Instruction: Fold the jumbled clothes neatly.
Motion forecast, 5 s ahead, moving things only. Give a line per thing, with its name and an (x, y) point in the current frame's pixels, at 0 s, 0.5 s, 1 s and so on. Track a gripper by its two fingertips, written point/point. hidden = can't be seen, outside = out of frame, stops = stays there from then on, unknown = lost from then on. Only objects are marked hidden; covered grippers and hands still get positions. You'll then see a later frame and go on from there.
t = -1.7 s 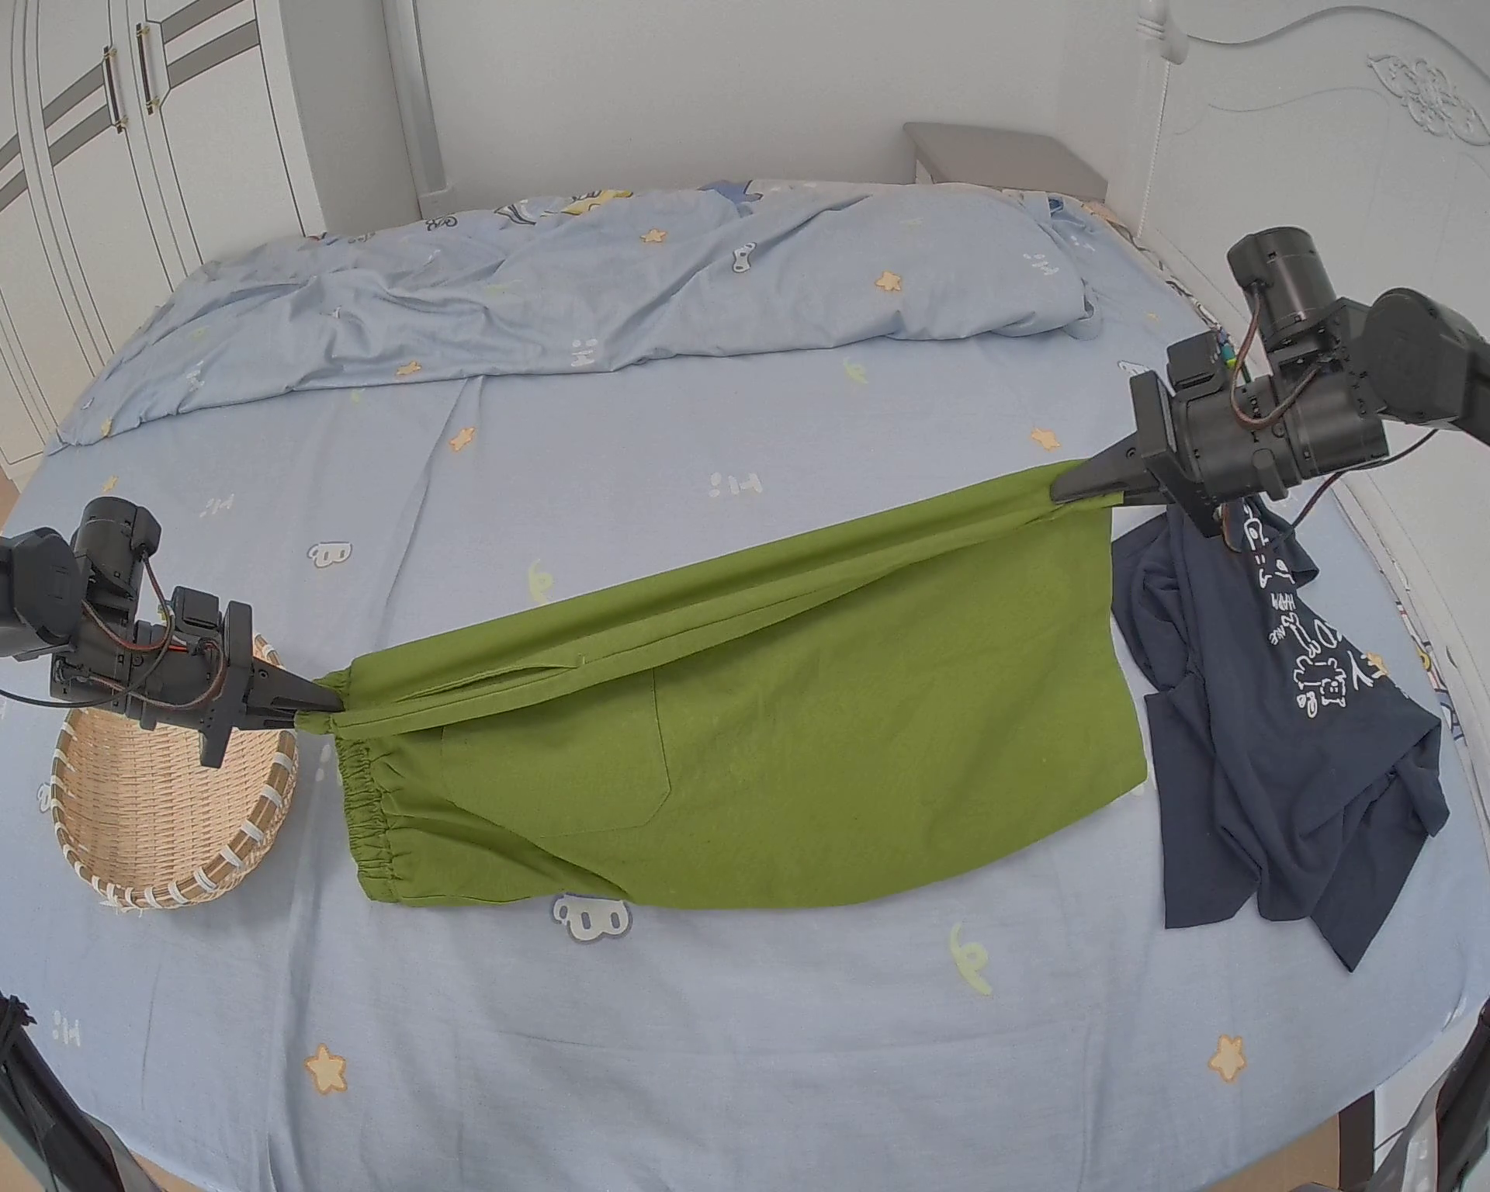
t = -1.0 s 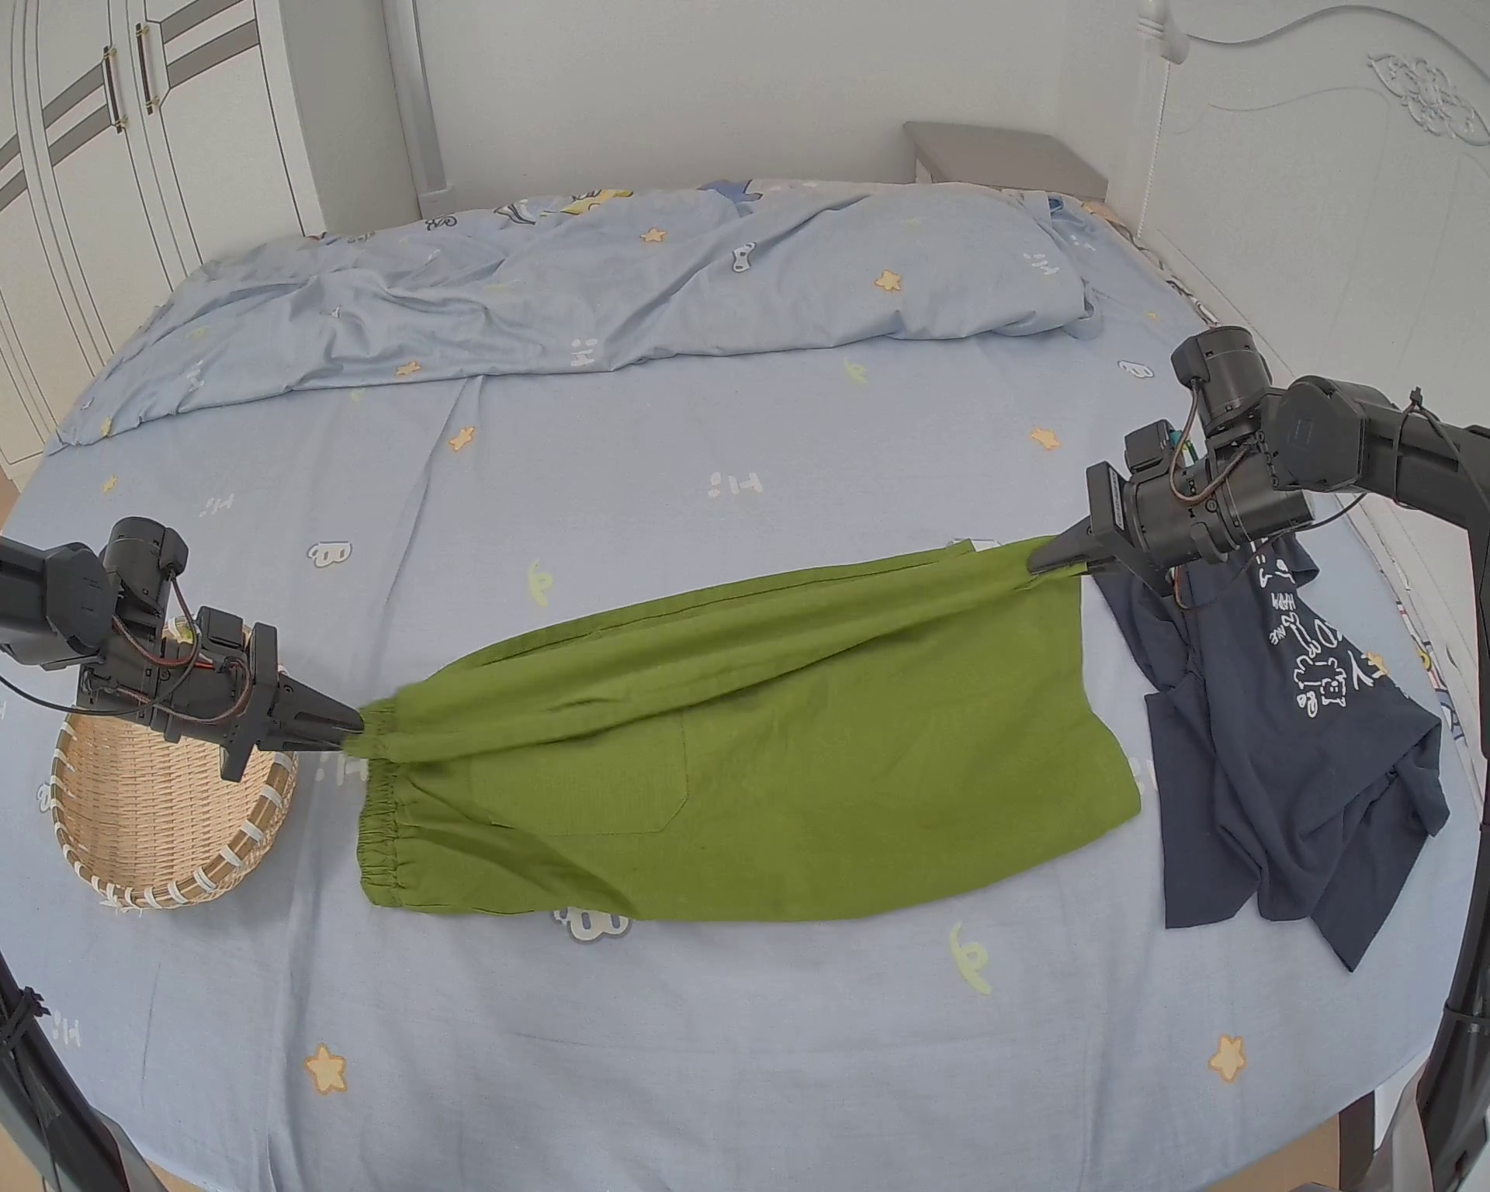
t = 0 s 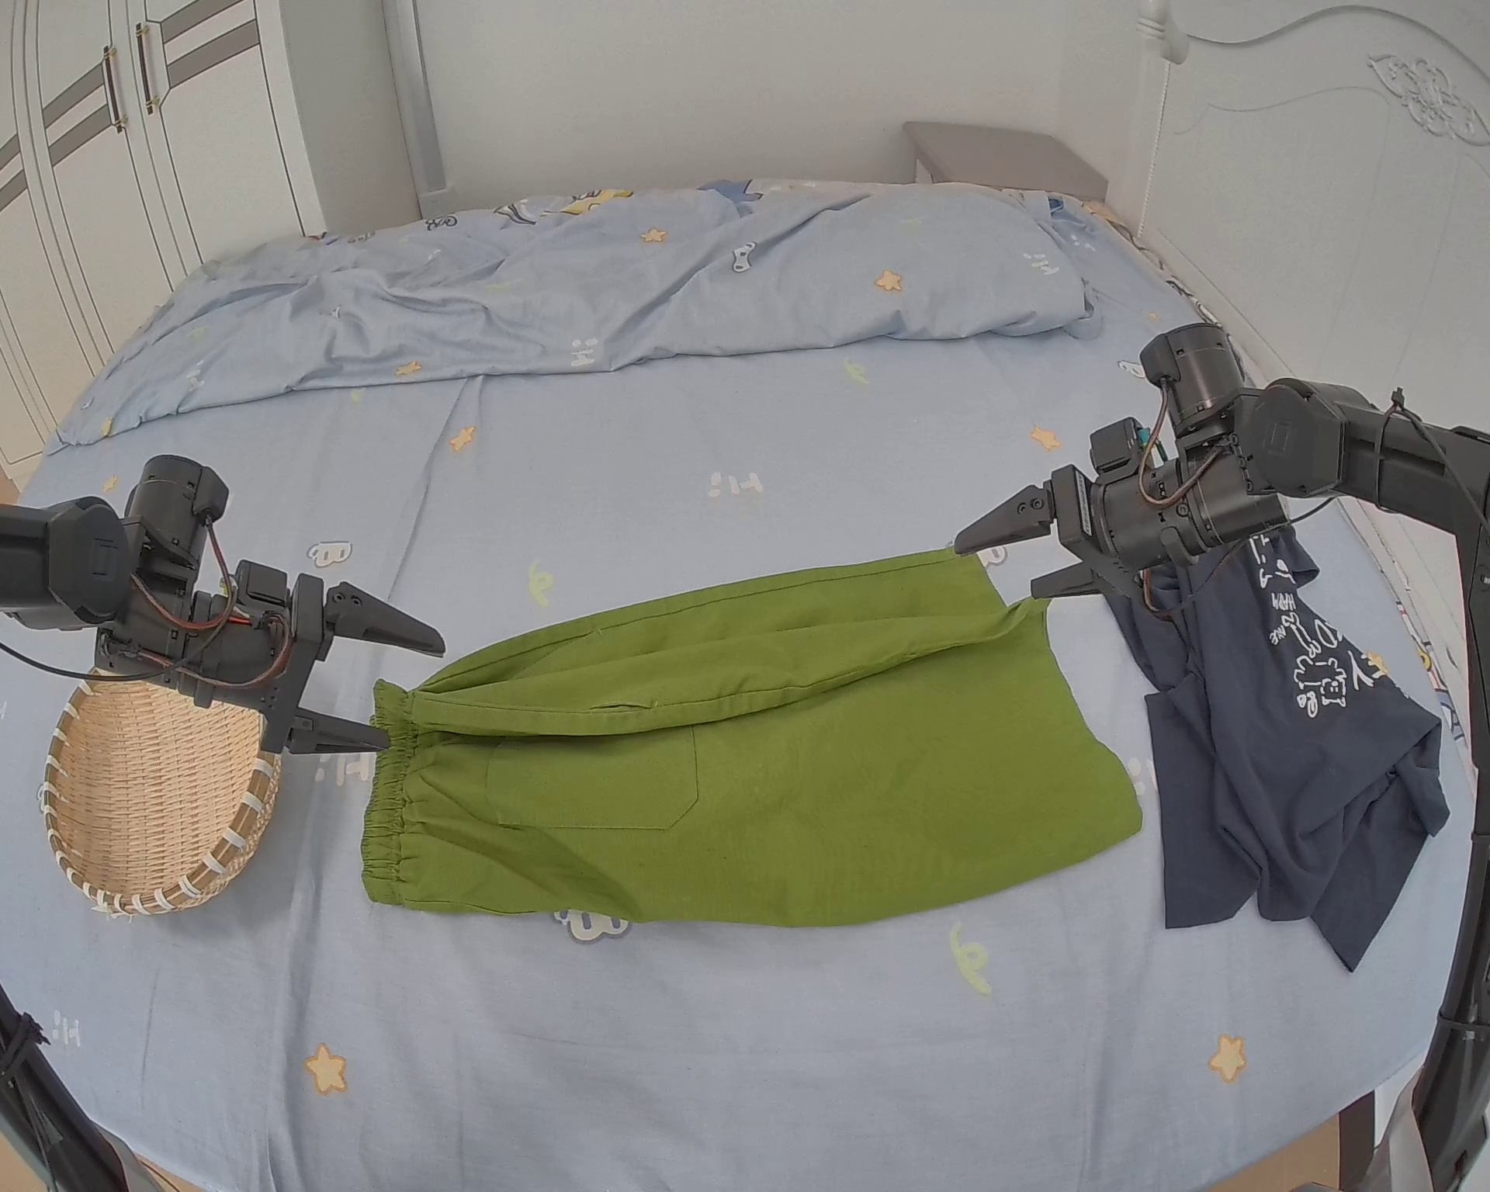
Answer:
robot's left gripper: (384, 731)/(434, 640) (429, 731)/(480, 643) (403, 655)/(450, 568) (391, 665)/(439, 575) (368, 809)/(423, 731) (350, 848)/(403, 779) (342, 807)/(392, 742) (381, 849)/(435, 787) (400, 899)/(458, 842) (354, 877)/(410, 829) (376, 841)/(432, 801)
robot's right gripper: (956, 550)/(1028, 590) (985, 522)/(1057, 569) (1036, 546)/(1099, 590) (1061, 536)/(1122, 583) (1061, 538)/(1122, 585) (1069, 540)/(1129, 587) (1065, 545)/(1123, 591) (1062, 548)/(1121, 593) (1058, 551)/(1117, 595) stops

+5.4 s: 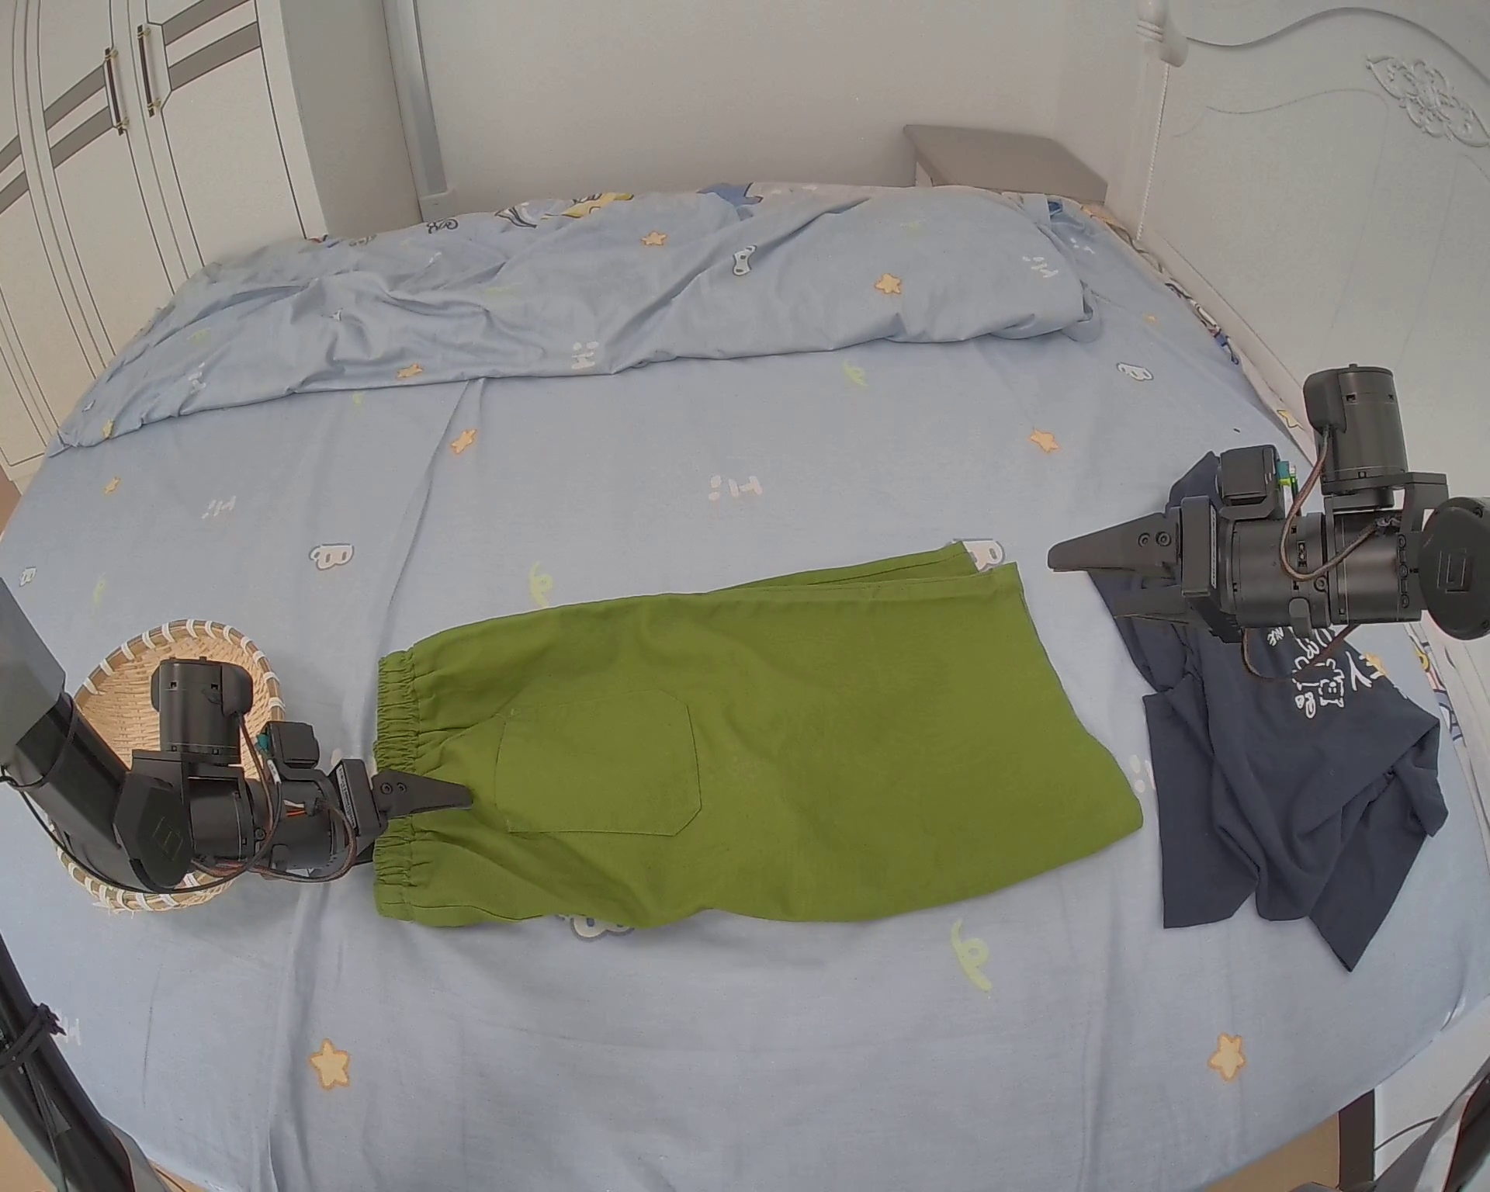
green shorts: (761, 747) (761, 745) (759, 747) (721, 741) (705, 740) (705, 742) (708, 745) (711, 748) (725, 780) (745, 891) (734, 1002)
robot's left gripper: (405, 839)/(461, 796) (420, 816)/(469, 764) (438, 803)/(446, 794) (381, 756)/(387, 745) (376, 749)/(381, 737) (380, 752)/(386, 740) (381, 753)/(387, 741) (384, 758)/(390, 746) (382, 783)/(389, 770) (375, 883)/(383, 873) (364, 1027)/(372, 1022)
robot's right gripper: (1046, 563)/(1107, 605) (1043, 566)/(1104, 608) (1040, 570)/(1102, 611) (1033, 600)/(1095, 640) (976, 693)/(1039, 716) (935, 732)/(991, 755) (922, 749)/(974, 776) (970, 755)/(975, 757) (1013, 711)/(1017, 715) (1066, 870)/(1071, 872) (1056, 1018)/(1062, 1017)

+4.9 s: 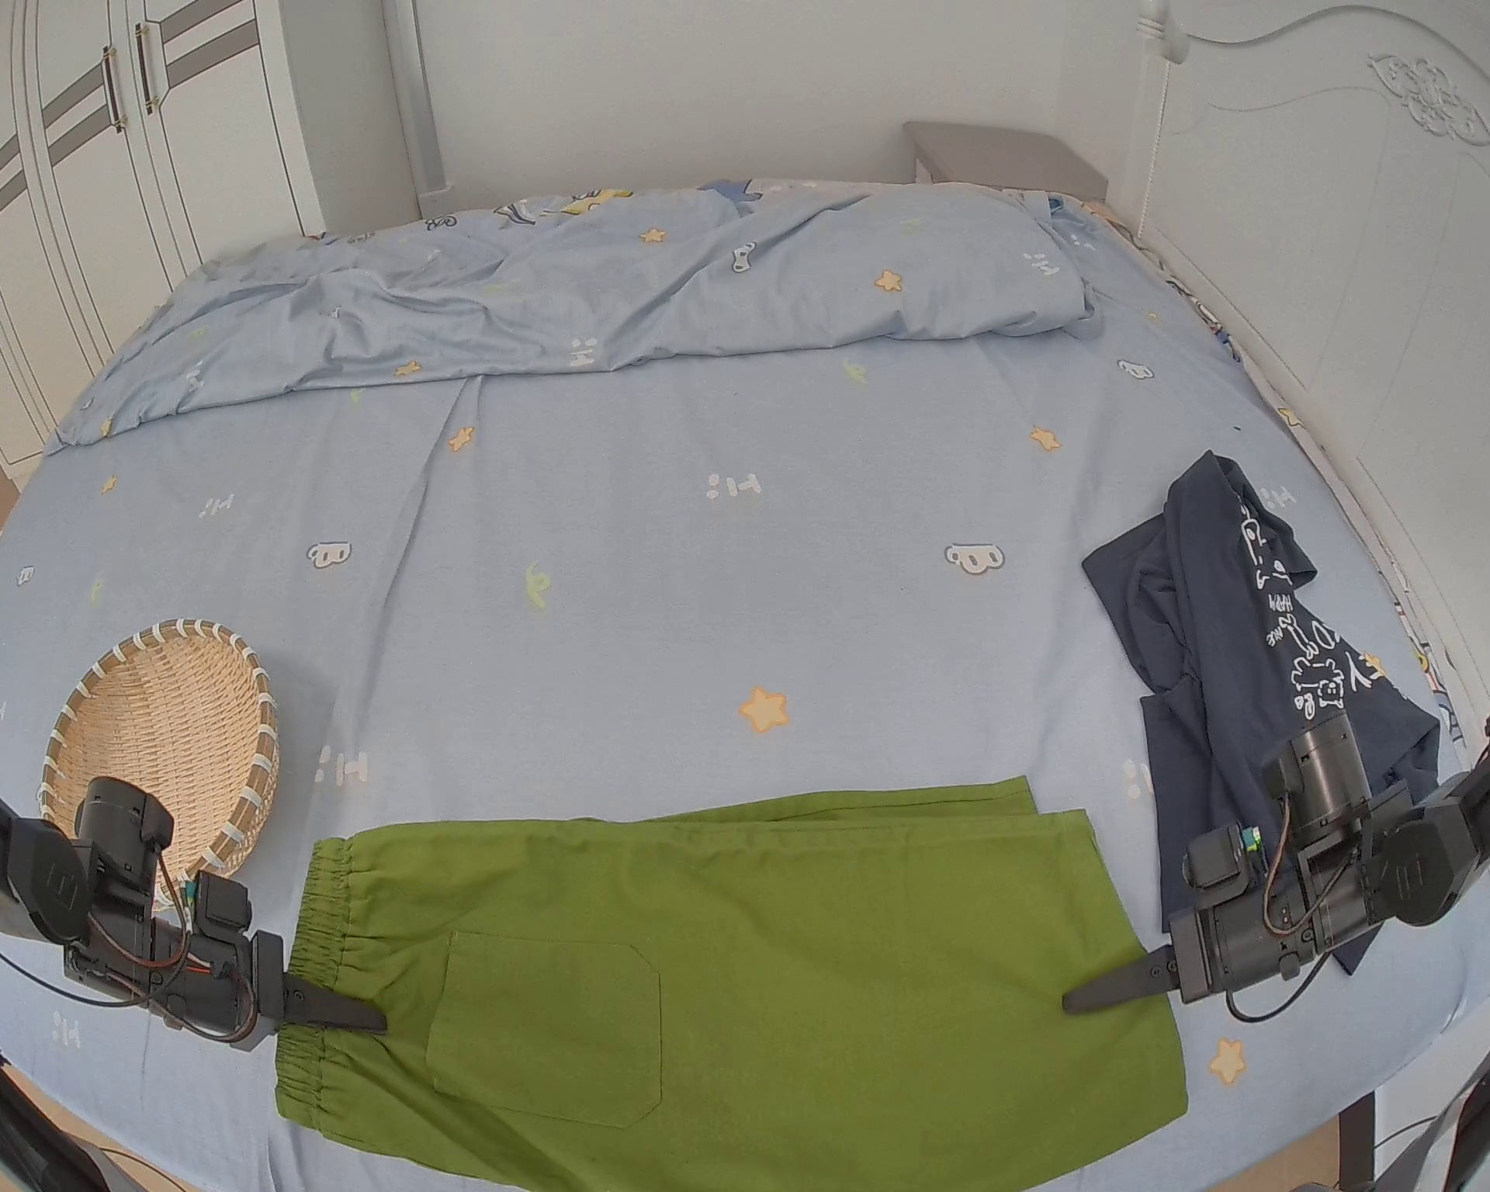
green shorts: (736, 1001) (728, 1003) (720, 1006) (712, 1008) (712, 1007) (714, 999) (712, 995) (676, 983) (620, 962) (563, 940) (597, 927)
robot's left gripper: (366, 1016)/(375, 1011) (354, 1024)/(362, 1019) (347, 1022)/(354, 1017) (347, 1019)/(355, 1015) (350, 1025)/(357, 1021) (340, 1023)/(347, 1019) (335, 1020)/(342, 1015) (334, 1018)/(341, 1013) (239, 897)/(245, 889) (185, 822)/(191, 813) (296, 818)/(309, 817)
robot's right gripper: (1060, 1002)/(1064, 1002) (1035, 1018)/(1083, 1008) (1064, 791)/(1117, 785) (1020, 839)/(1065, 828) (1039, 827)/(1043, 826) (1037, 758)/(1041, 757) (1015, 747)/(1019, 747) (977, 763)/(1041, 766) (1012, 714)/(1075, 730) (1029, 691)/(1090, 708) (1034, 684)/(1096, 702)

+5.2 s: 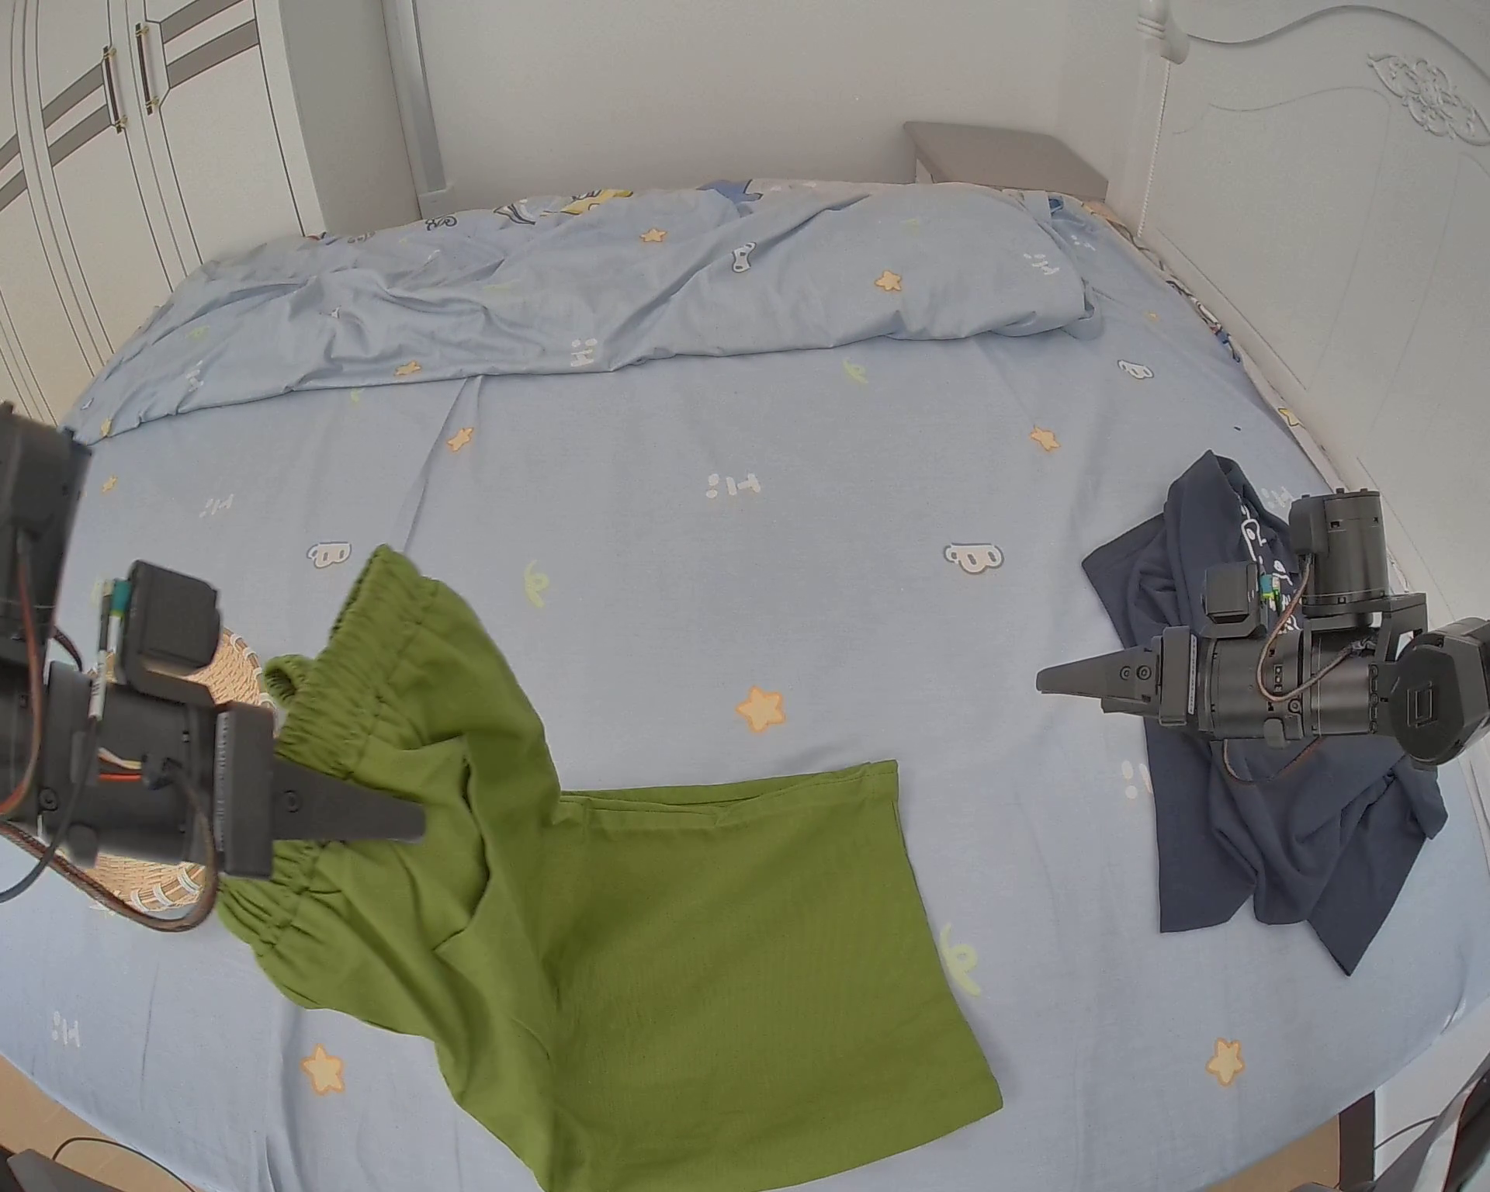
green shorts: (624, 922) (718, 937) (761, 962) (768, 971) (774, 981) (780, 982) (786, 982) (785, 977) (680, 887) (601, 822) (594, 821)
robot's left gripper: (396, 800)/(414, 801) (643, 858)/(671, 862) (792, 926)/(840, 932) (823, 901)/(1006, 868) (570, 898)/(671, 842) (535, 998)/(610, 981) (650, 1002)/(726, 989) (694, 1011)/(703, 1007) (630, 902)/(637, 895) (514, 740)/(521, 731) (527, 746)/(534, 737)

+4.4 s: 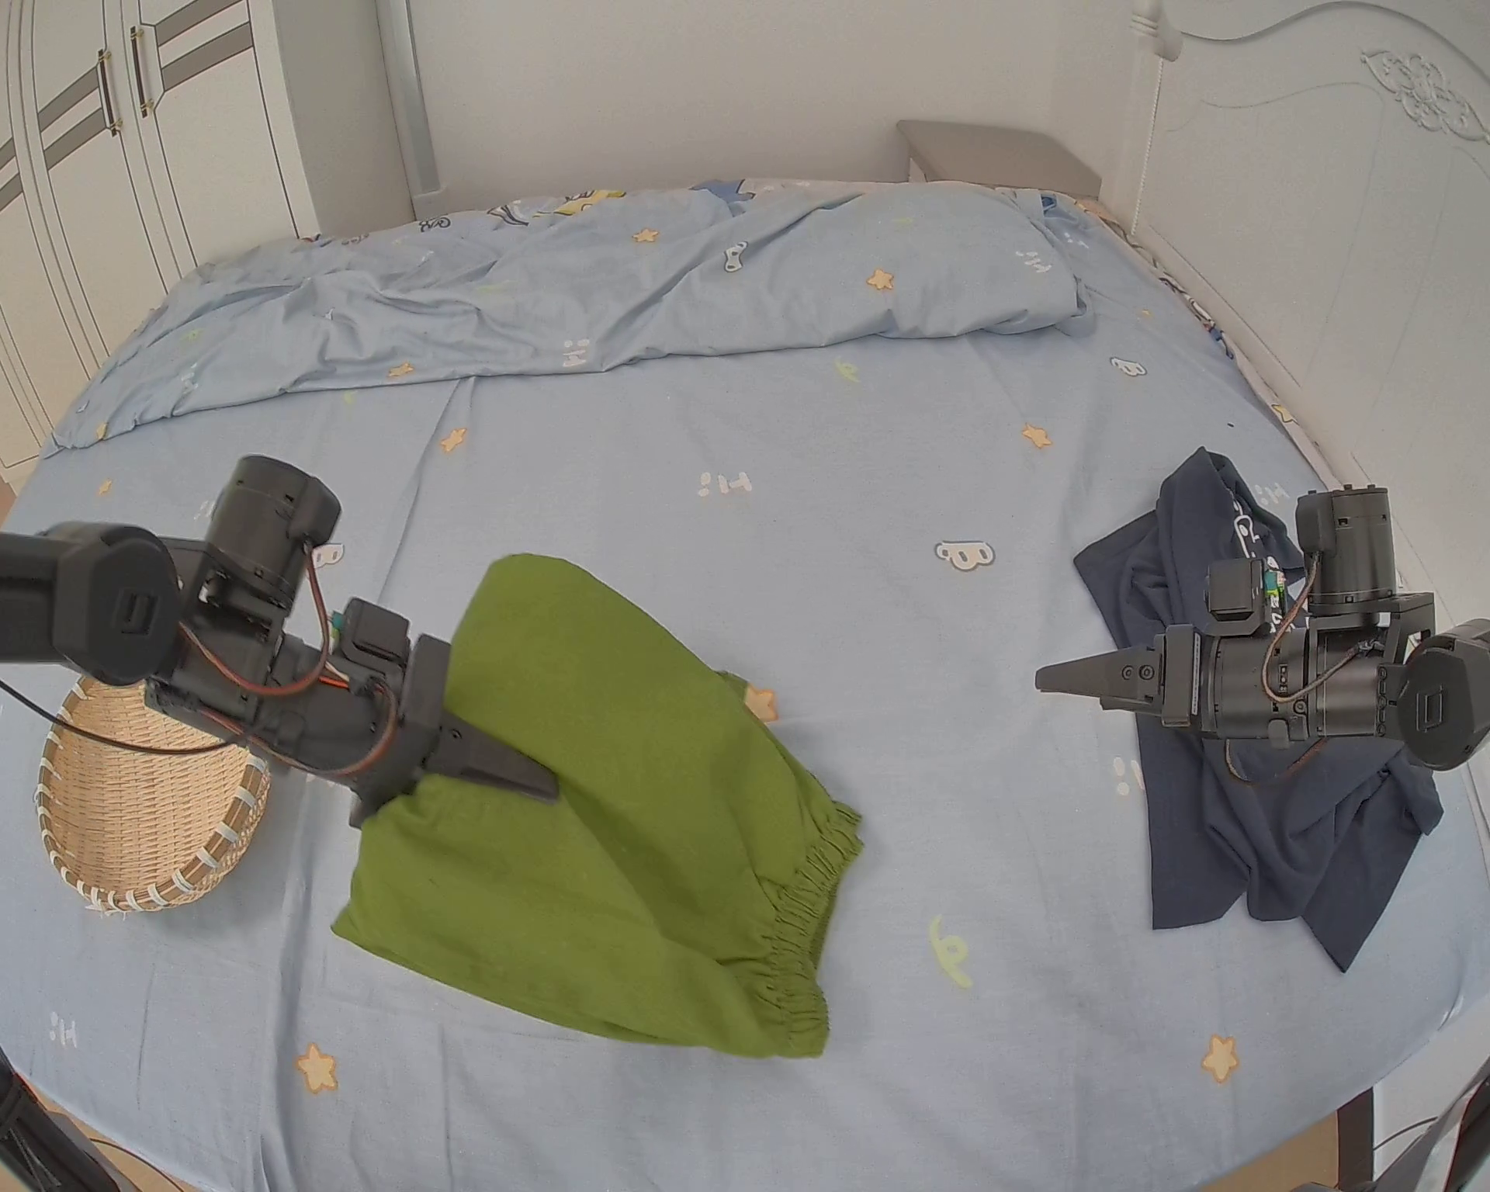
green shorts: (603, 822) (596, 821) (589, 820) (560, 774) (406, 638) (348, 729) (340, 772) (337, 788) (333, 805) stops
robot's left gripper: (539, 782)/(546, 774) (522, 743)/(529, 734) (546, 765)/(554, 757) (550, 723)/(558, 717) (348, 509)/(353, 501) (257, 654)/(261, 646) (236, 788)/(240, 781) (217, 832)/(267, 745) (118, 825)/(182, 734) (27, 853)/(66, 801) (77, 1113)/(137, 1178)
robot's right gripper: (1033, 684)/(1094, 700) (1033, 684)/(1094, 699) (1031, 686)/(1093, 701) (1030, 688)/(1092, 703) (1027, 692)/(1090, 706) (1022, 698)/(1085, 711) (1021, 702)/(1083, 710) (1023, 697)/(1084, 704) (1058, 688)/(1122, 693) (1250, 810)/(1311, 759) (1361, 1021)/(1426, 931)

